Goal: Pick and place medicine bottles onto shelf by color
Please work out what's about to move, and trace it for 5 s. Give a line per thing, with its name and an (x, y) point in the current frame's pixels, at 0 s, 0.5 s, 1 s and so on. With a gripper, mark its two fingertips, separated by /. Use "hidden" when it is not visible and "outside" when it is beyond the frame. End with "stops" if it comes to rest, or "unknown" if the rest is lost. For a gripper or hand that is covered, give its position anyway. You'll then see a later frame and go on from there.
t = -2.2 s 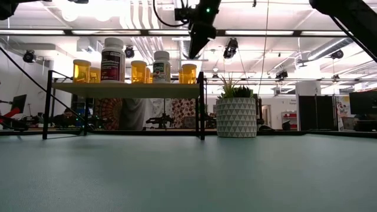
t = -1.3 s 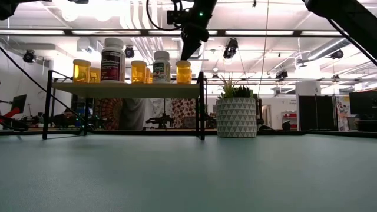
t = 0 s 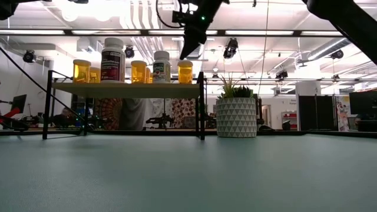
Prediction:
robot's left gripper: outside outside outside outside outside outside outside outside (149, 36)/(149, 36) (148, 57)/(148, 57) (145, 61)/(145, 61)
robot's right gripper: (180, 59)/(180, 59) (181, 69)/(181, 69) (181, 70)/(181, 70) (180, 69)/(180, 69) (183, 51)/(183, 51) (198, 18)/(198, 18) (219, 13)/(219, 13) (236, 26)/(236, 26) (242, 28)/(242, 28) (242, 31)/(242, 31) (243, 32)/(243, 32)

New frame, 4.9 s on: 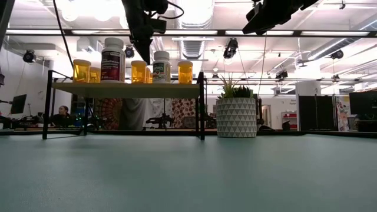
robot's left gripper: (146, 60)/(146, 60) (144, 65)/(144, 65) (146, 65)/(146, 65) (146, 60)/(146, 60) outside outside (70, 6)/(70, 6) (72, 26)/(72, 26) (75, 29)/(74, 29) stops
robot's right gripper: (243, 32)/(243, 32) (243, 32)/(243, 32) (243, 32)/(243, 32) (243, 32)/(243, 32) (245, 48)/(245, 48) (271, 40)/(271, 40) (290, 36)/(290, 36) (307, 13)/(307, 13) (303, 19)/(303, 19) stops

